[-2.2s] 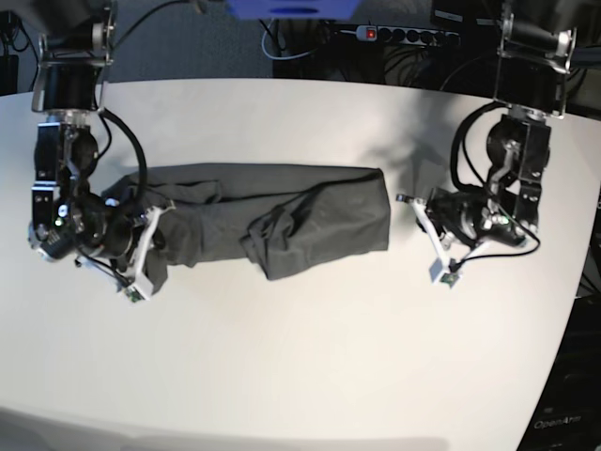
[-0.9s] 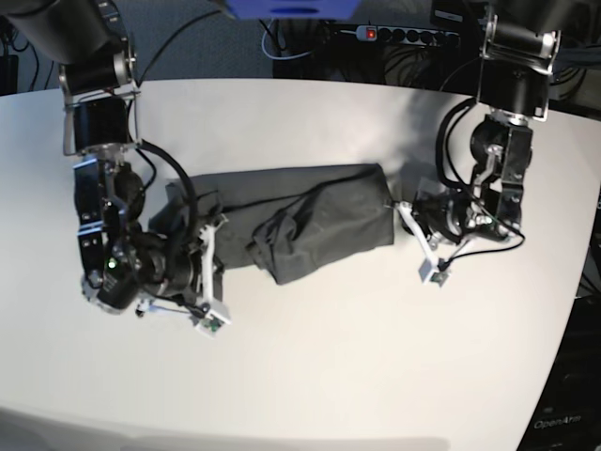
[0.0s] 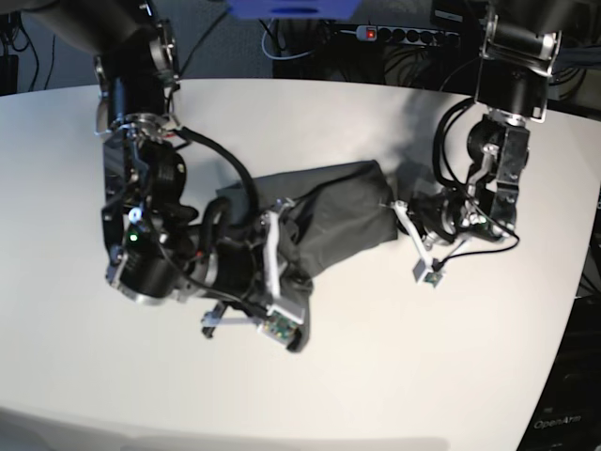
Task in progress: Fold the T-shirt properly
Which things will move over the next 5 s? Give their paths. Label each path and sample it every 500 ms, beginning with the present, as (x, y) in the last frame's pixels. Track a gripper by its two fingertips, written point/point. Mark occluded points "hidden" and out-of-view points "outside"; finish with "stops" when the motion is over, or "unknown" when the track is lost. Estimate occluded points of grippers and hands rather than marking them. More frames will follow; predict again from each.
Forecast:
dark grey T-shirt: (302, 225) (309, 225) (319, 223) (318, 225) (311, 220) (307, 216) (307, 215) (307, 215) (307, 215) (311, 217) (317, 219)
robot's left gripper: (404, 221)/(403, 221) (404, 222)/(403, 221) (404, 217)/(403, 217) (414, 203)/(413, 203) (427, 204)/(426, 204) (440, 212)/(439, 212) (439, 212)/(438, 212) (437, 211)/(436, 210) (449, 215)/(448, 215) stops
robot's right gripper: (307, 272)/(304, 277) (338, 247)/(335, 252) (381, 209)/(379, 214) (397, 186)/(396, 191) (416, 148)/(415, 153) (420, 128)/(419, 133) (428, 118)/(427, 123) (429, 106)/(425, 133) (431, 94)/(422, 143) (435, 98)/(425, 145) (437, 95)/(423, 153)

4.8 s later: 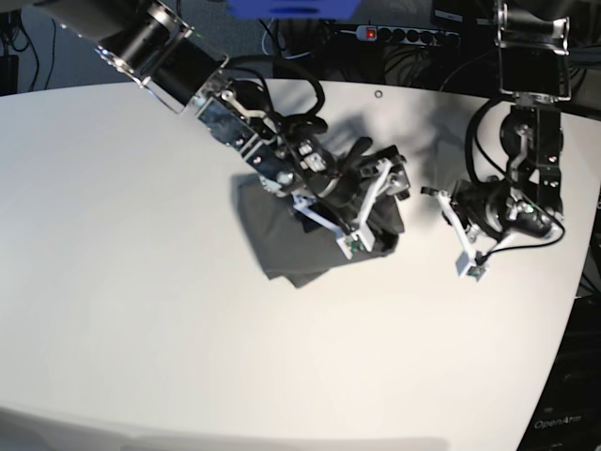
dark grey T-shirt: (316, 219) (318, 220) (319, 221) (324, 223) (325, 224) (327, 224) (328, 224) (332, 224) (332, 231) (323, 241) (315, 246)
robot's left gripper: (449, 215)/(448, 215) (449, 216)/(448, 215) (450, 219)/(448, 219) (449, 219)/(448, 218) (449, 219)/(447, 219) (450, 220)/(448, 219) (448, 220)/(447, 219) (457, 228)/(456, 227) stops
robot's right gripper: (437, 95)/(424, 152) (430, 102)/(416, 160) (420, 110)/(407, 168) (410, 143)/(403, 164) (404, 154)/(403, 158) (384, 164)/(383, 168) (374, 176)/(373, 179) (381, 162)/(371, 191) (382, 166)/(362, 214) (351, 193)/(328, 239) (301, 216)/(273, 257)

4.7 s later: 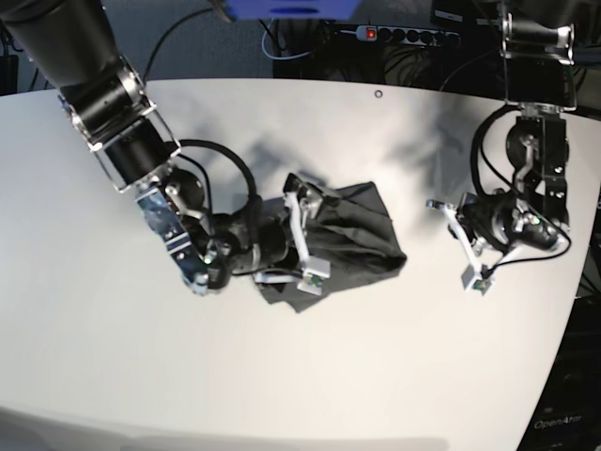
robot's left gripper: (456, 230)/(454, 229) (455, 229)/(454, 229) (455, 230)/(453, 229) (455, 222)/(453, 222) (454, 215)/(452, 214) (454, 202)/(452, 202) stops
robot's right gripper: (334, 205)/(308, 248) (295, 212)/(272, 248) (286, 197)/(263, 236) (281, 219)/(266, 245) (284, 236)/(284, 237) (307, 230)/(307, 231) (278, 295)/(278, 296) (298, 289)/(297, 289) (307, 292)/(306, 292) (309, 306)/(309, 306) (308, 288)/(308, 288)

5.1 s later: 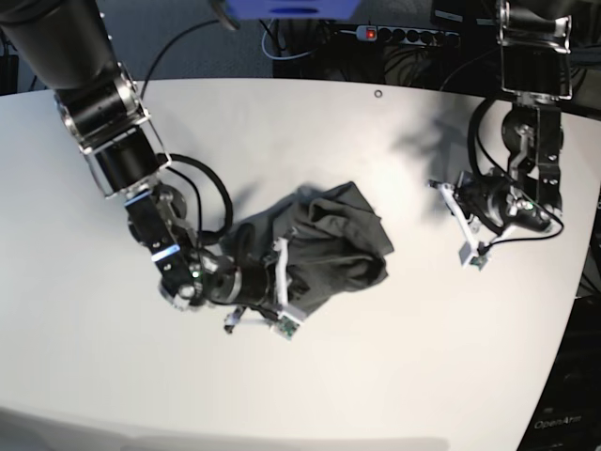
robot's left gripper: (453, 204)/(452, 204) (454, 213)/(453, 212) (451, 212)/(450, 212) (442, 213)/(441, 213) (423, 218)/(422, 218) (419, 222)/(418, 222) stops
robot's right gripper: (309, 279)/(308, 280) (322, 239)/(322, 239) (354, 233)/(354, 234) (332, 234)/(332, 234) (317, 216)/(317, 217) (337, 177)/(336, 178) (395, 126)/(395, 126) (389, 97)/(389, 98) (340, 136)/(339, 137) (339, 154)/(339, 155) (317, 177)/(317, 177)

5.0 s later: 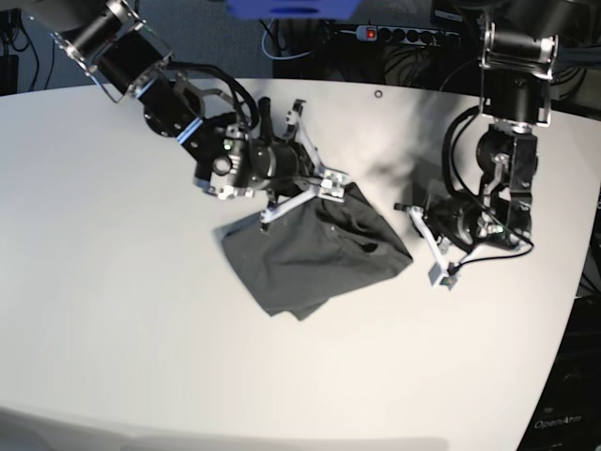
dark grey T-shirt: (312, 250) (312, 250) (312, 250) (312, 250) (312, 250) (309, 254) (304, 260) (295, 263) (282, 265) (273, 263) (268, 261)
robot's left gripper: (419, 226)/(418, 225) (419, 225)/(418, 225) (419, 225)/(418, 225) (419, 223)/(418, 223) (397, 224)/(396, 224) (381, 228)/(379, 228) (372, 243)/(371, 243) (361, 266)/(360, 266) (343, 295)/(342, 295) (333, 307)/(332, 307) (336, 336)/(334, 335)
robot's right gripper: (317, 177)/(317, 177) (311, 188)/(311, 188) (294, 201)/(294, 202) (267, 226)/(267, 227) (273, 258)/(272, 259) (288, 265)/(288, 265) (291, 243)/(290, 244) (285, 242)/(285, 242) (290, 226)/(290, 226) (273, 220)/(273, 220) (272, 215)/(272, 215)

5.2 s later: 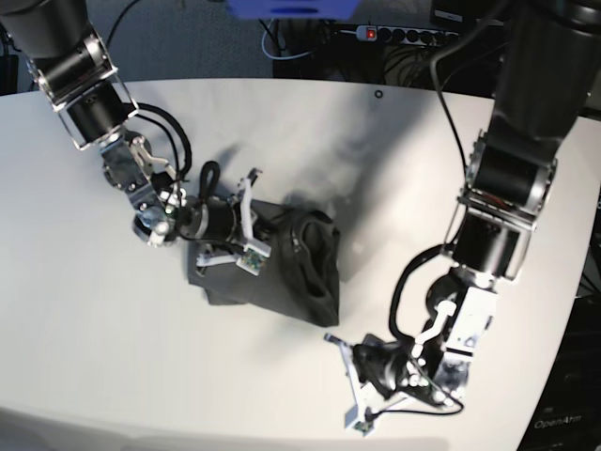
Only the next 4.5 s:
dark grey T-shirt: (268, 261) (265, 258) (260, 258) (235, 252) (220, 249) (214, 248) (214, 248) (214, 248) (207, 248) (195, 248)
robot's left gripper: (355, 360)/(354, 359) (351, 267)/(350, 267) (320, 280)/(319, 279) (292, 296)/(291, 295) (295, 298)/(294, 297) (297, 277)/(296, 276) (309, 275)/(308, 274) (289, 256)/(288, 255) (279, 262)/(278, 261) (264, 285)/(263, 284)
robot's right gripper: (272, 215)/(272, 215) (261, 221)/(261, 221) (261, 219)/(261, 219) (238, 229)/(238, 229) (209, 245)/(209, 245) (159, 258)/(159, 258) (155, 246)/(154, 246) (138, 251)/(138, 251) (113, 239)/(112, 240) (95, 219)/(94, 219)

